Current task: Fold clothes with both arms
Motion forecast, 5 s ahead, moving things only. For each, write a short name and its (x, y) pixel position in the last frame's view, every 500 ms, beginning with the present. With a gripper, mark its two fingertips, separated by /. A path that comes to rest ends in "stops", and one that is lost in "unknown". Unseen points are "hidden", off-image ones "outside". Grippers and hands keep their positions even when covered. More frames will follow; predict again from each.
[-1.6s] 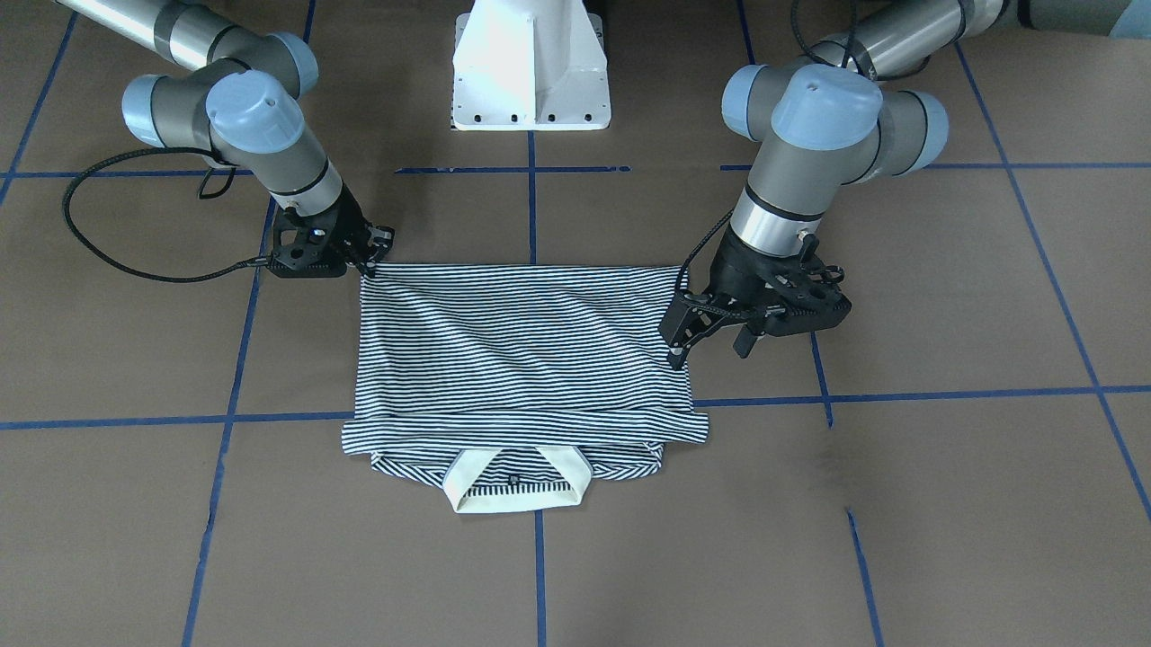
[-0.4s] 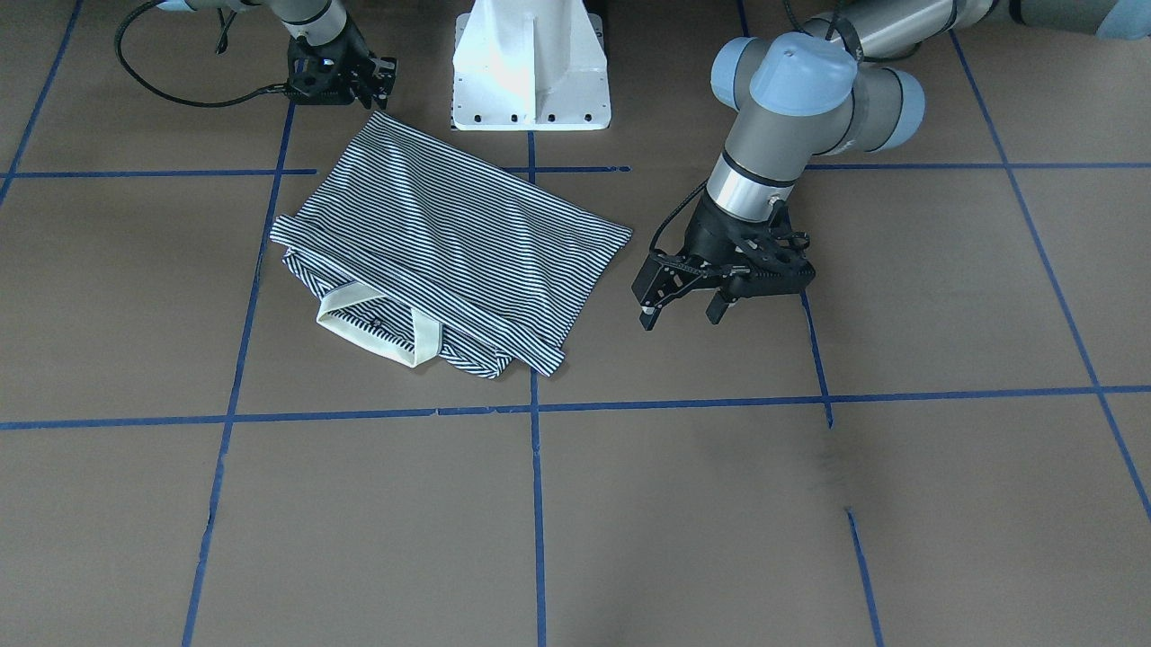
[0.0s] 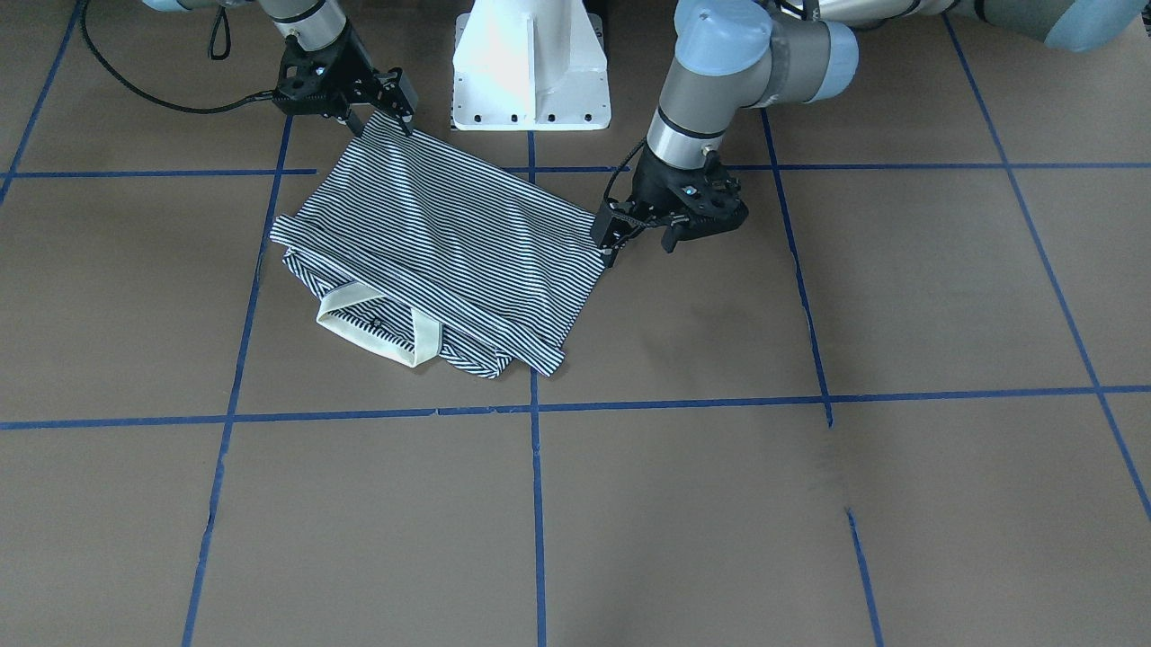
striped shirt with white collar: (446, 253) (446, 253) (446, 253) (448, 257) (452, 261) (456, 266) (480, 283) (514, 304) (531, 325) (537, 345) (540, 354)
robot's left gripper: (678, 283)/(618, 291) (623, 216)/(575, 234) (626, 214)/(584, 234) (633, 223)/(594, 243) (625, 231)/(601, 244) (617, 243)/(616, 244) (647, 284)/(646, 284) (676, 387)/(676, 387) (638, 481)/(637, 481) (672, 515)/(645, 523) (721, 480)/(654, 492)
robot's right gripper: (407, 133)/(366, 135) (423, 149)/(368, 152) (425, 152)/(371, 155) (423, 153)/(369, 156) (421, 155)/(367, 157) (420, 155)/(366, 157) (420, 156)/(366, 158) (419, 157)/(365, 159) (419, 159)/(365, 161) (407, 185)/(352, 184) (436, 220)/(375, 217)

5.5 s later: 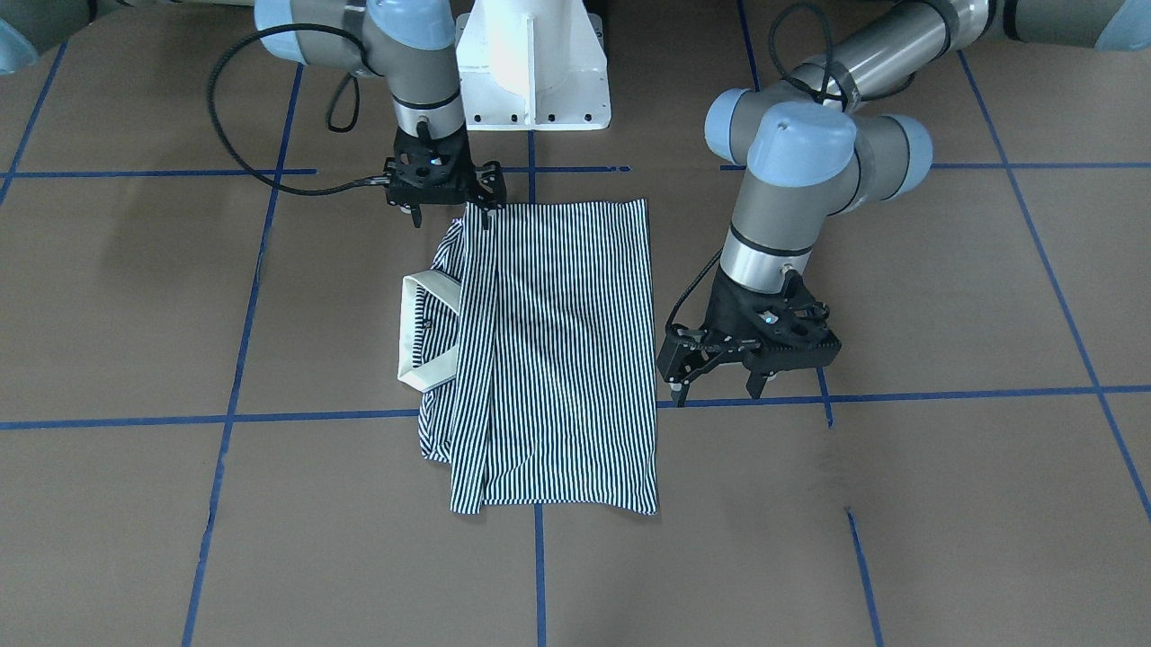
robot's left gripper: (745, 397)/(673, 403) (749, 360)/(678, 362) (750, 357)/(679, 359) (750, 356)/(679, 358) (749, 356)/(678, 358) (743, 351)/(673, 352) (742, 350)/(671, 351) (742, 350)/(672, 351) (743, 351)/(673, 351) (742, 351)/(672, 351) (736, 345)/(666, 344)
robot's right gripper: (505, 226)/(444, 225) (507, 223)/(448, 219) (502, 225)/(445, 221) (493, 228)/(436, 224) (476, 232)/(419, 228) (419, 234)/(359, 229) (398, 234)/(332, 232) (472, 301)/(407, 306) (485, 320)/(422, 327) (472, 321)/(410, 328) (393, 333)/(326, 340)

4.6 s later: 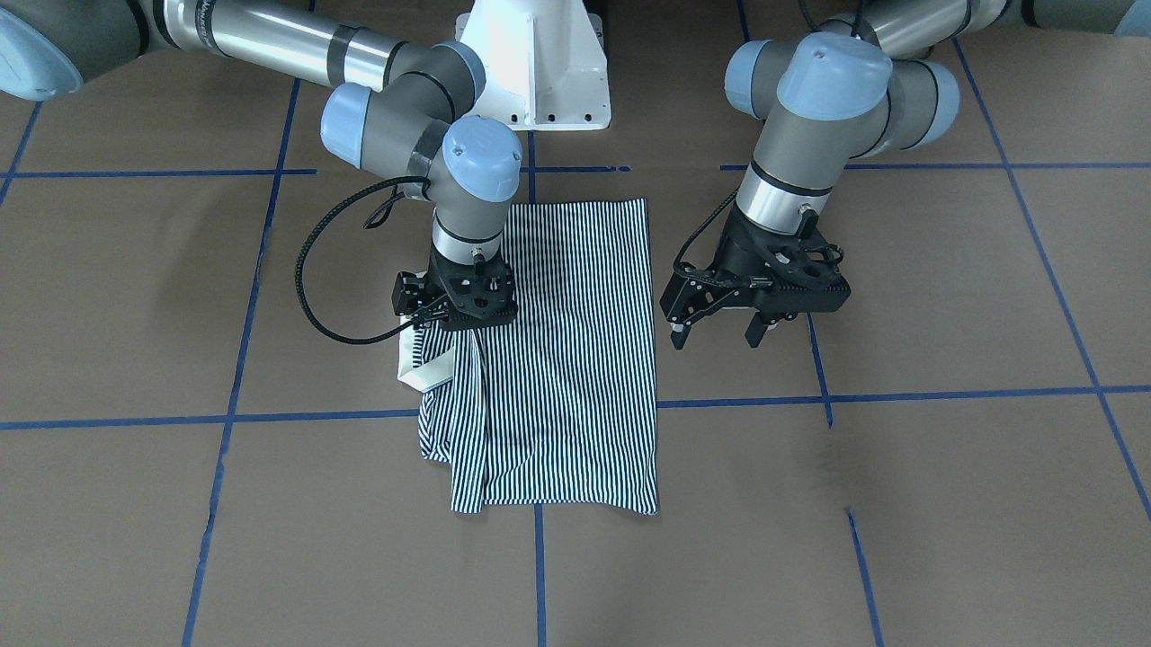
robot's left gripper: (742, 350)/(672, 350) (735, 344)/(665, 343) (734, 344)/(664, 343) (741, 346)/(670, 345) (756, 350)/(685, 348) (766, 350)/(696, 349) (766, 349)/(696, 348) (763, 346)/(693, 344) (759, 340)/(688, 336) (748, 317)/(684, 321) (668, 243)/(617, 262)
robot's right gripper: (469, 322)/(407, 329) (370, 332)/(301, 340) (349, 350)/(274, 362) (446, 429)/(373, 445) (503, 419)/(436, 434) (495, 414)/(431, 430) (477, 421)/(413, 437) (421, 451)/(352, 470) (341, 481)/(260, 506) (382, 418)/(304, 436) (404, 318)/(333, 328)

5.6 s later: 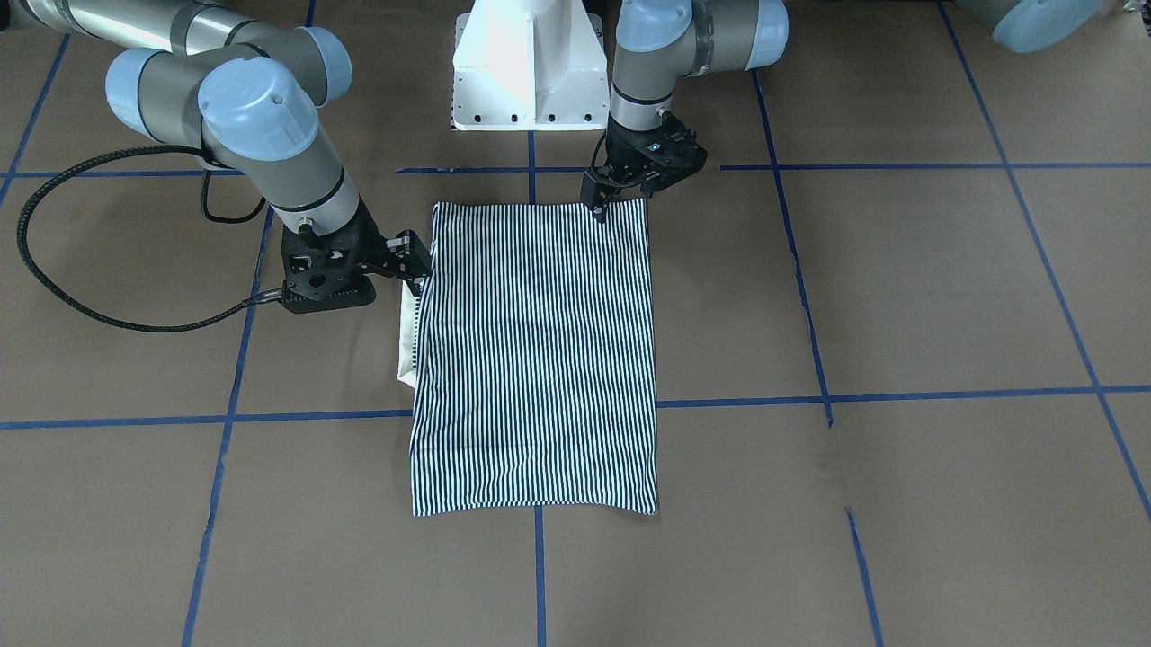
robot's left gripper: (641, 200)/(597, 222) (647, 202)/(605, 225) (649, 205)/(610, 227) (644, 211)/(618, 226) (640, 216)/(625, 224) (638, 216)/(626, 222) (637, 213)/(625, 219) (633, 210)/(623, 216) stops
robot's right gripper: (416, 291)/(347, 300) (418, 290)/(350, 299) (418, 289)/(350, 299) (418, 289)/(350, 299) (418, 290)/(349, 299) (417, 291)/(348, 300) (416, 291)/(347, 300) (416, 290)/(347, 299) (434, 277)/(368, 277) (485, 232)/(429, 216) (493, 215)/(446, 189)

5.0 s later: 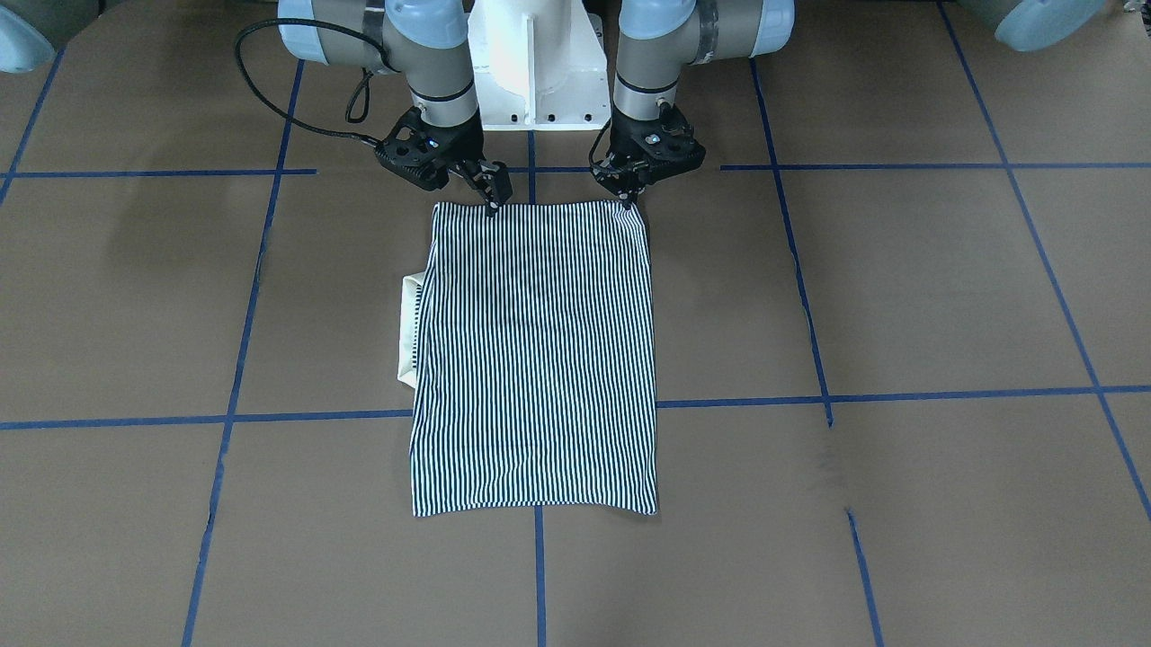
robot's left gripper: (624, 209)/(623, 210) (624, 209)/(623, 210) (624, 209)/(623, 210) (624, 209)/(623, 210) (624, 209)/(622, 209) (623, 207)/(622, 208) (621, 204)/(620, 204) (622, 204)/(620, 205) (622, 196)/(621, 196) (619, 186)/(617, 186) (619, 185)/(617, 185)
robot's right gripper: (492, 214)/(446, 189) (486, 222)/(441, 195) (487, 233)/(442, 206) (486, 238)/(441, 212) (483, 241)/(438, 214) (475, 244)/(442, 224) (461, 242)/(455, 237) (462, 239)/(461, 238) (464, 225)/(463, 225) (460, 221)/(460, 221) (463, 244)/(441, 233)

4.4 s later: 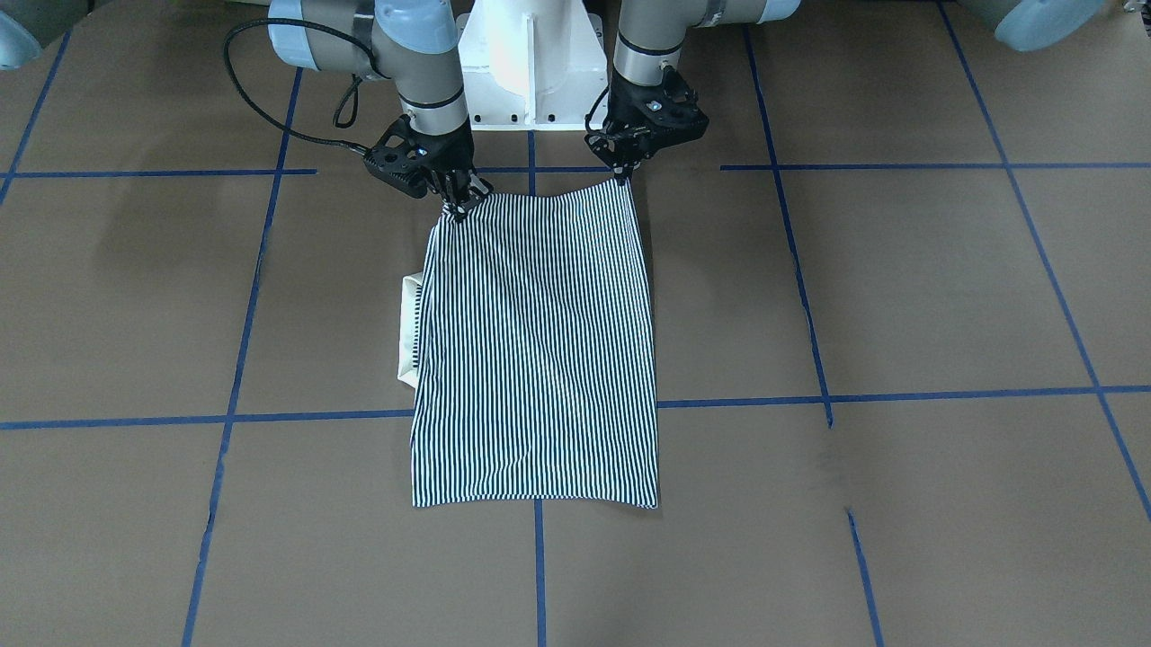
striped shirt with white collar: (534, 349) (534, 349) (534, 349) (534, 349) (534, 345) (534, 343) (535, 337) (537, 320) (541, 306) (545, 296) (549, 318)
robot's left gripper: (619, 187)/(618, 187) (619, 185)/(617, 185) (618, 184)/(617, 185) (619, 182)/(618, 183) (619, 181)/(618, 182) (620, 179)/(619, 180) (617, 175)/(616, 176) (614, 140)/(613, 140) (605, 106)/(603, 106) (626, 148)/(625, 148) (632, 198)/(631, 198)
robot's right gripper: (461, 221)/(460, 220) (463, 241)/(444, 232) (469, 255)/(421, 232) (470, 252)/(420, 229) (461, 250)/(433, 237) (450, 245)/(448, 244) (457, 229)/(455, 229) (459, 199)/(457, 199) (460, 183)/(458, 182) (448, 230)/(446, 230) (461, 275)/(459, 274)

